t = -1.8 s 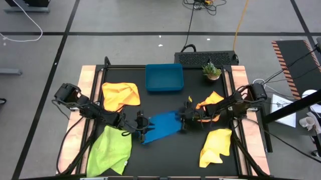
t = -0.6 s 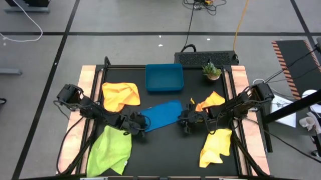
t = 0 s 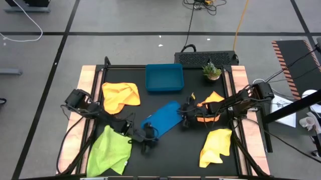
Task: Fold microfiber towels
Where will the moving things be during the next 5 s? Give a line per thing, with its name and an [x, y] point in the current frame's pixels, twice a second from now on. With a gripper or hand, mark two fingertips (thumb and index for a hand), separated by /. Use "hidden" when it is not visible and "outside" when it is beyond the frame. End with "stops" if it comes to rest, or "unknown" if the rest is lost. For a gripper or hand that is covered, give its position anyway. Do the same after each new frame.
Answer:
left gripper: [155, 137]/[154, 140] [152, 134]/[151, 140] [149, 132]/[146, 141] [147, 131]/[144, 139] [146, 131]/[143, 138] [145, 132]/[143, 138] [144, 133]/[143, 137] stops
right gripper: [177, 111]/[177, 113] [174, 122]/[175, 127] [173, 127]/[174, 133] [172, 126]/[174, 132] [172, 126]/[173, 132] [170, 128]/[172, 134] [169, 130]/[171, 136] [168, 132]/[170, 138] [168, 132]/[170, 138] [168, 135]/[170, 141] [168, 137]/[170, 144]

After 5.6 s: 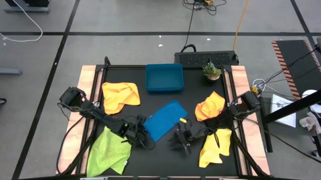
blue microfiber towel: [164, 120] [164, 120] [164, 120] [164, 120] [165, 119] [166, 118] [168, 118] [169, 118] [169, 119] [168, 130] [168, 139]
left gripper: [145, 134]/[144, 136] [146, 133]/[145, 135] [146, 133]/[145, 135] [146, 132]/[145, 134] [146, 131]/[145, 133] [147, 131]/[146, 133] [148, 131]/[147, 133] [150, 132]/[150, 134] [151, 133]/[151, 135] [153, 143]/[152, 145] [157, 151]/[156, 153]
right gripper: [168, 141]/[171, 147] [162, 139]/[165, 146] [157, 137]/[158, 145] [155, 137]/[156, 144] [156, 138]/[157, 141] [157, 136]/[157, 138] [159, 133]/[159, 135] [162, 131]/[163, 133] [165, 133]/[165, 135] [171, 147]/[172, 149] [178, 153]/[179, 155]

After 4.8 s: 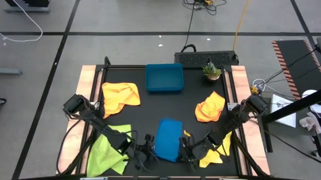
blue microfiber towel: [168, 140] [169, 138] [169, 133] [169, 129] [168, 128] stops
left gripper: [155, 152]/[154, 154] [160, 148]/[159, 150] [162, 130]/[162, 132] [164, 124]/[163, 126] [163, 124]/[163, 127] [163, 125]/[162, 131] [163, 127]/[161, 134] [163, 131]/[160, 139] [163, 137]/[160, 145] stops
right gripper: [177, 158]/[178, 160] [180, 146]/[181, 148] [179, 128]/[180, 130] [178, 121]/[178, 123] [177, 118]/[178, 122] [177, 121]/[178, 126] [177, 124]/[178, 129] [177, 128]/[179, 134] [178, 134]/[181, 141] [177, 134]/[179, 142] [176, 133]/[178, 142]

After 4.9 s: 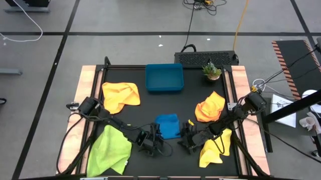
blue microfiber towel: [168, 127] [168, 126] [168, 126] [168, 125] [168, 121] [168, 106] [168, 92] [167, 79] [166, 71] [165, 66] [164, 63]
left gripper: [163, 136]/[160, 143] [163, 136]/[161, 140] [162, 136]/[161, 139] [162, 135]/[161, 137] [161, 128]/[160, 130] [162, 108]/[162, 110] [163, 89]/[163, 91] [163, 71]/[163, 73] [157, 64]/[157, 66] [155, 58]/[155, 60] [155, 54]/[155, 56]
right gripper: [176, 134]/[178, 143] [177, 132]/[178, 139] [177, 132]/[178, 136] [177, 132]/[178, 134] [178, 126]/[178, 128] [178, 108]/[179, 110] [179, 89]/[179, 91] [179, 72]/[179, 74] [175, 65]/[175, 67] [173, 59]/[173, 61] [174, 55]/[174, 57]
hand on the left: outside outside outside outside outside outside outside outside [132, 177]/[131, 174] [133, 174]/[131, 170] [135, 168]/[132, 163]
hand on the right: outside outside outside outside outside outside outside outside [196, 174]/[199, 168] [196, 171]/[199, 165] [196, 165]/[200, 160]

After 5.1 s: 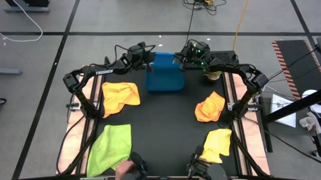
blue microfiber towel: [164, 62] [165, 71] [165, 73] [165, 60] [165, 63] [165, 71] [166, 78] stops
left gripper: [155, 53]/[155, 55] [157, 64]/[157, 66] [159, 64]/[159, 66] [157, 53]/[157, 55] [158, 56]/[159, 58] [159, 67]/[160, 69] [160, 76]/[160, 80] [161, 84]/[161, 88] [161, 93]/[161, 98] [161, 101]/[161, 105] [160, 107]/[160, 111]
right gripper: [174, 54]/[174, 56] [175, 66]/[175, 69] [175, 69]/[175, 71] [175, 53]/[175, 55] [175, 58]/[175, 60] [175, 69]/[175, 71] [174, 79]/[175, 82] [175, 85]/[176, 90] [178, 92]/[179, 97] [179, 98]/[180, 104] [181, 105]/[181, 110]
hand on the left: [135, 166]/[132, 161] [137, 172]/[133, 170] [139, 172]/[135, 170] [135, 167]/[132, 161] [137, 168]/[134, 164] [134, 175]/[131, 172] outside outside outside outside outside
hand on the right: [196, 164]/[200, 159] [194, 172]/[197, 167] [193, 174]/[196, 168] [195, 165]/[199, 159] [194, 167]/[198, 162] [193, 175]/[196, 171] outside outside outside outside outside

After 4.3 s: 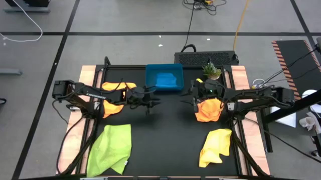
orange microfiber towel: [210, 108] [210, 108] [210, 108] [210, 108] [210, 108] [210, 108] [208, 108] [207, 108] [197, 108] [189, 115] [182, 122]
left gripper: [161, 99]/[161, 103] [161, 105]/[161, 109] [160, 111]/[160, 114] [160, 116]/[160, 118] [160, 116]/[160, 118] [160, 116]/[160, 118] [160, 115]/[160, 118] [160, 115]/[160, 118] [165, 112]/[165, 119] [165, 111]/[165, 119] [165, 109]/[165, 118]
right gripper: [179, 96]/[180, 101] [180, 102]/[181, 108] [181, 108]/[182, 114] [183, 113]/[184, 119] [190, 110]/[191, 115] [196, 106]/[198, 112] [197, 106]/[198, 109] [194, 105]/[195, 107] [181, 105]/[182, 107] [182, 107]/[183, 109] [184, 109]/[185, 111]

